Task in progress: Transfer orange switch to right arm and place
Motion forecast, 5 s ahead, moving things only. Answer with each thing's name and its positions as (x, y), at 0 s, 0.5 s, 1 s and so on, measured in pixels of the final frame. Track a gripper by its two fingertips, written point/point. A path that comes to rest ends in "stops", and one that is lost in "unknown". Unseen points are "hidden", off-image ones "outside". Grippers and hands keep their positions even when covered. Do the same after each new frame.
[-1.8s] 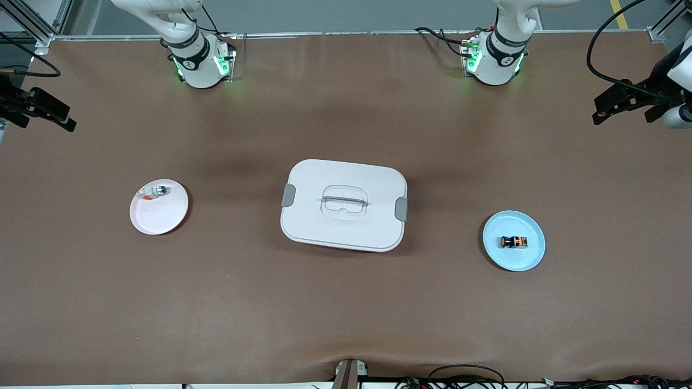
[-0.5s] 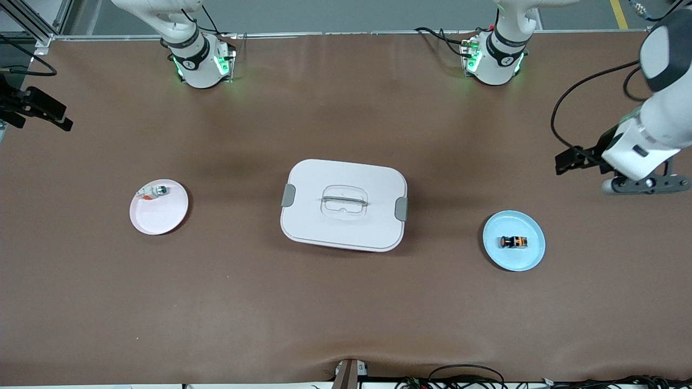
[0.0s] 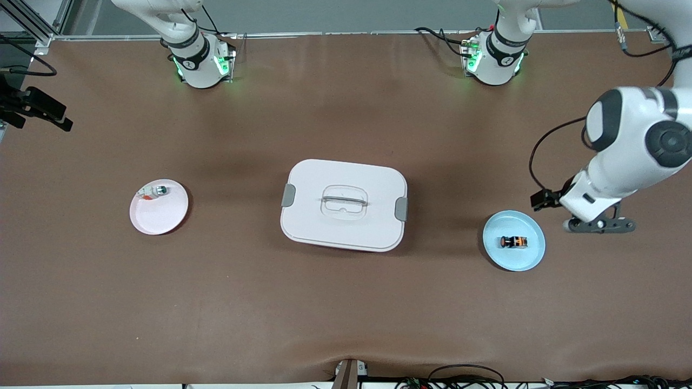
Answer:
orange and black switch: (514, 242) (514, 242) (514, 242) (514, 242) (514, 242) (517, 237) (507, 221) (457, 204) (392, 189) (331, 177) (306, 169)
robot's left gripper: (537, 208)/(574, 208) (517, 232)/(549, 233) (506, 239)/(536, 241) (502, 244)/(531, 245) (503, 245)/(525, 246) (512, 242)/(535, 243) (503, 226)/(528, 226) (454, 212)/(478, 207) (385, 190)/(406, 176) (321, 185)/(335, 164) (300, 183)/(306, 158)
robot's right gripper: (26, 125)/(70, 127) (26, 125)/(70, 127) (26, 125)/(70, 127) (26, 125)/(70, 127) (26, 125)/(70, 127) (26, 125)/(70, 127) (26, 128)/(69, 131) (25, 128)/(69, 131) (53, 131)/(95, 129) (119, 149)/(148, 145) (191, 158)/(212, 154)

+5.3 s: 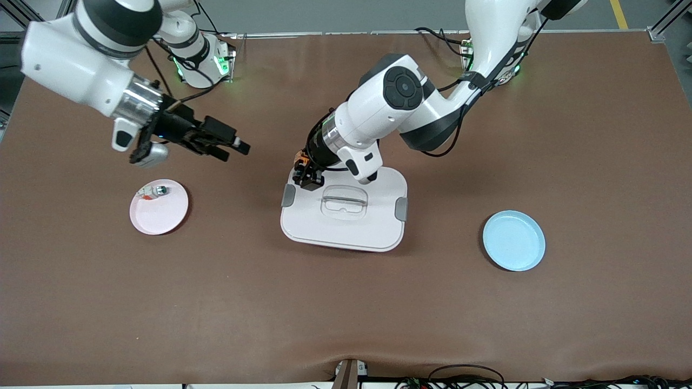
orange and black switch: (302, 166) (301, 165) (301, 165) (302, 165) (302, 165) (302, 165) (302, 165) (289, 169) (263, 177) (236, 185) (200, 191)
robot's left gripper: (298, 182)/(302, 157) (297, 181)/(301, 156) (298, 182)/(301, 157) (297, 182)/(301, 157) (297, 182)/(301, 157) (297, 182)/(300, 157) (297, 183)/(300, 157) (298, 187)/(303, 154) (328, 212)/(333, 176) (396, 238)/(405, 203) (476, 246)/(493, 215)
robot's right gripper: (230, 157)/(250, 150) (266, 158)/(286, 147) (279, 164)/(298, 155) (293, 163)/(312, 154) (296, 165)/(315, 156) (306, 164)/(315, 159) (306, 164)/(315, 159) (305, 165)/(314, 160) (290, 175)/(300, 168) (245, 183)/(255, 173) (192, 195)/(199, 182)

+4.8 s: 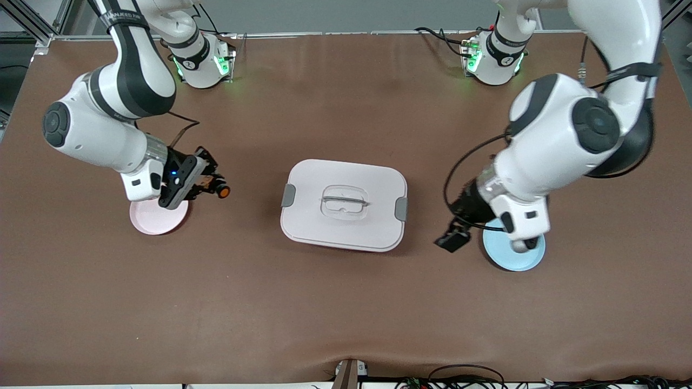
orange and black switch: (217, 189) (180, 193) (161, 197) (151, 203) (154, 206) (159, 208) (161, 211) stops
robot's left gripper: (437, 243)/(451, 210) (515, 238)/(540, 211) (578, 206)/(615, 188) (590, 177)/(634, 165) (601, 154)/(649, 146) (607, 140)/(655, 133) stops
robot's right gripper: (214, 190)/(222, 178) (173, 199)/(179, 186) (150, 207)/(154, 194) (142, 212)/(146, 201) (148, 216)/(151, 205) (154, 216)/(157, 205) (155, 219)/(158, 207) (152, 224)/(157, 206) (147, 225)/(153, 197) (133, 214)/(145, 186) (116, 191)/(136, 165)

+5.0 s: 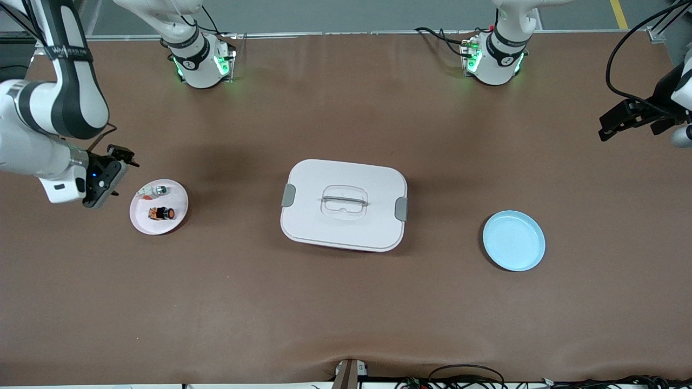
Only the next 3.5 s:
robot's right gripper: (117, 192)/(136, 166) (107, 159)/(136, 139) (95, 144)/(131, 132) (79, 146)/(118, 137) (47, 144)/(89, 140) (49, 144)/(91, 143) (42, 140)/(85, 139) (36, 137)/(79, 136)

